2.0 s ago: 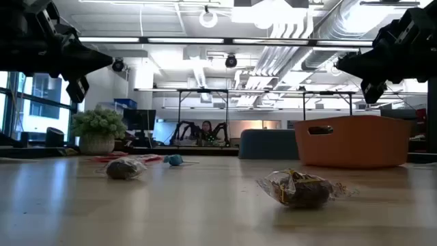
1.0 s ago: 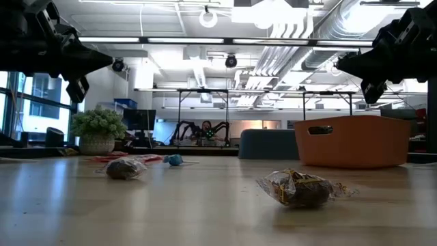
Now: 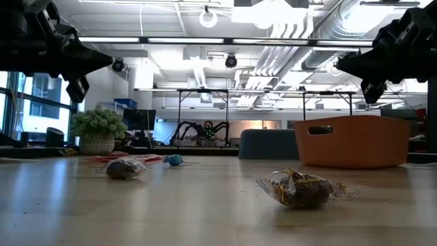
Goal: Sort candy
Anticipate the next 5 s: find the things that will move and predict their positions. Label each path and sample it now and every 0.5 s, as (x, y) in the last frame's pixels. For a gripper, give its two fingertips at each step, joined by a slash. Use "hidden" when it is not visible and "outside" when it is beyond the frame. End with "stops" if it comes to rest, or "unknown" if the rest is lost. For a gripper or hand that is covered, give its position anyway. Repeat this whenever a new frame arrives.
yellow basket: hidden hidden hidden hidden hidden hidden hidden (1, 141) (116, 141) (162, 141) (163, 141)
brown candy in clear wrapper: (124, 168) (124, 168) (124, 168) (124, 168) (124, 168) (124, 168) (124, 168) (124, 168) (222, 166) (266, 165) (268, 165)
brown wrapped lollipop: (1, 160) (1, 160) (1, 160) (1, 160) (1, 160) (1, 160) hidden hidden (32, 160) stops
robot's left gripper: (112, 62)/(112, 62) (116, 44)/(116, 44) (152, 26)/(152, 26) outside outside outside outside outside (126, 117)/(126, 117) (162, 51)/(162, 51) (17, 110)/(17, 110)
robot's right gripper: (338, 68)/(338, 68) (338, 68)/(338, 68) (338, 68)/(338, 68) (335, 69)/(335, 69) outside outside outside outside outside (255, 17)/(255, 18) (252, 118)/(252, 118)

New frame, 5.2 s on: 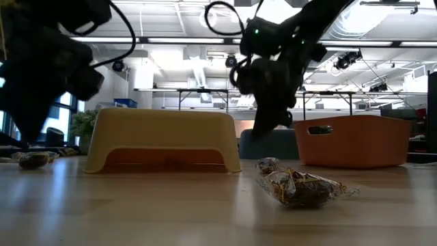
yellow basket: (163, 141) (163, 141) (167, 120) (178, 129) (188, 138) (204, 141) (225, 141) (234, 140) (241, 140) (248, 139) (249, 139)
dark teal basket: (274, 144) (274, 144) (274, 144) (274, 144) (274, 144) (274, 144) (274, 144) (274, 144) (274, 144) (274, 144) (256, 144)
brown candy in clear wrapper: (268, 165) (268, 165) (268, 165) (271, 165) (273, 165) (281, 166) (294, 167) stops
robot's left gripper: (32, 142)/(32, 142) (76, 174)/(76, 174) (108, 159)/(108, 159) (132, 147)/(132, 147) (108, 86)/(108, 86) (161, 133)/(161, 133) (188, 164)/(188, 164) (189, 167)/(189, 167) (166, 172)/(166, 172) (142, 113)/(142, 113) (184, 97)/(184, 97)
robot's right gripper: (253, 141)/(253, 141) (229, 136)/(229, 136) (223, 87)/(223, 87) (222, 58)/(222, 58) (240, 114)/(240, 114) (231, 132)/(231, 132) (229, 138)/(229, 138) (225, 100)/(225, 100) (208, 82)/(208, 82) (250, 79)/(250, 79) (292, 119)/(292, 119)

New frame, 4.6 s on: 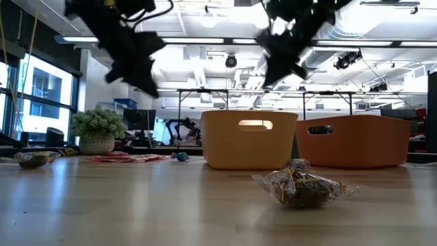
yellow basket: (249, 139) (249, 139) (249, 139) (252, 138) (266, 130) (285, 119) (323, 123) (362, 139) stops
dark teal basket: (274, 144) (251, 144) (227, 144) (201, 143) (195, 142) (197, 142) (198, 142) (198, 142) (198, 142) (201, 142) (210, 137)
blue lollipop: (184, 157) (184, 157) (184, 157) (175, 159) (166, 164) stops
brown candy in clear wrapper: (297, 167) (297, 167) (297, 167) (311, 169) hidden hidden hidden hidden hidden hidden hidden
robot's left gripper: (159, 98)/(159, 98) (185, 95)/(185, 95) (180, 48)/(180, 48) (169, 40)/(169, 40) (150, 69)/(150, 69) (148, 75)/(148, 75) (148, 75)/(148, 75) (146, 77)/(146, 77) (166, 83)/(166, 83) (199, 129)/(199, 129) (172, 159)/(172, 159)
robot's right gripper: (266, 91)/(266, 91) (288, 126)/(288, 126) (239, 135)/(239, 135) (218, 130)/(218, 130) (207, 90)/(207, 90) (229, 112)/(229, 112) (318, 155)/(318, 155) (333, 128)/(333, 128) (242, 100)/(242, 100) (222, 141)/(222, 141) (220, 120)/(220, 120)

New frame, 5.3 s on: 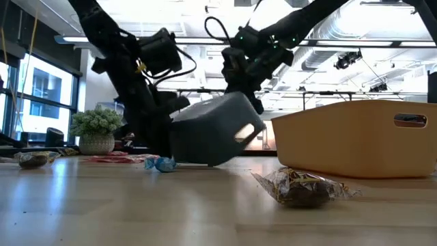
dark teal basket: (214, 130) (223, 122) (165, 139) stops
red candy packet: (119, 159) (119, 159) (117, 158) (117, 158) (117, 158) (123, 143) (136, 106) (147, 76) hidden hidden hidden
robot's left gripper: (171, 158)/(171, 158) (158, 161)/(158, 161) (138, 104)/(138, 104) (106, 93)/(106, 93) (90, 125)/(92, 124) (96, 161)/(94, 165) (69, 133)/(69, 133) (131, 92)/(131, 92) (141, 94)/(145, 93) (125, 123)/(135, 121) (117, 146)/(130, 143)
robot's right gripper: (217, 106)/(217, 106) (192, 83)/(192, 83) (196, 51)/(196, 52) (225, 59)/(225, 59) (228, 66)/(228, 66) (229, 67)/(229, 67) (230, 68)/(230, 68) stops

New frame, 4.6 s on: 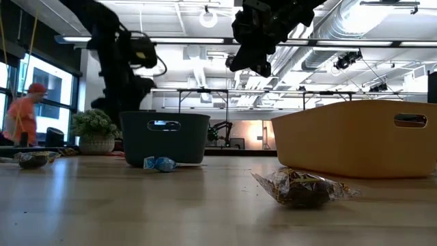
red candy packet: (122, 154) (125, 154) (128, 154) hidden hidden (152, 107) hidden hidden hidden hidden hidden
robot's left gripper: (125, 131)/(135, 128) (115, 149)/(128, 146) (120, 159)/(131, 158) (119, 156)/(119, 156) (154, 90)/(154, 90) (144, 108)/(149, 103) (137, 105)/(148, 103) (119, 145)/(128, 149) (120, 158)/(121, 159) (137, 139)/(137, 139) (139, 127)/(139, 127)
robot's right gripper: (232, 69)/(232, 69) (232, 69)/(232, 69) (231, 69)/(231, 69) (231, 69)/(231, 69) (229, 67)/(229, 67) (229, 68)/(229, 68) (228, 67)/(228, 67) (225, 64)/(225, 64) stops

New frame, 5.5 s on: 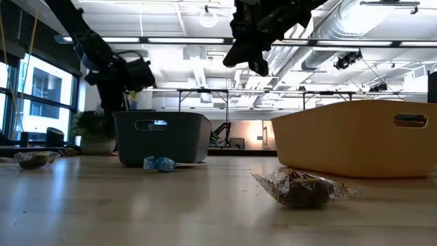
dark teal basket: (162, 139) (162, 139) (171, 138) (175, 139) stops
red candy packet: (119, 154) hidden hidden (127, 158) (128, 158) (128, 158) hidden hidden hidden hidden hidden
robot's left gripper: (124, 141)/(124, 141) (132, 157)/(132, 157) (132, 125)/(132, 125) (129, 124)/(137, 119) (125, 134)/(136, 131) (117, 165)/(128, 167) (144, 102)/(144, 102) (168, 79)/(168, 78) (147, 95)/(156, 93) (77, 131)/(94, 135) (63, 136)/(80, 142)

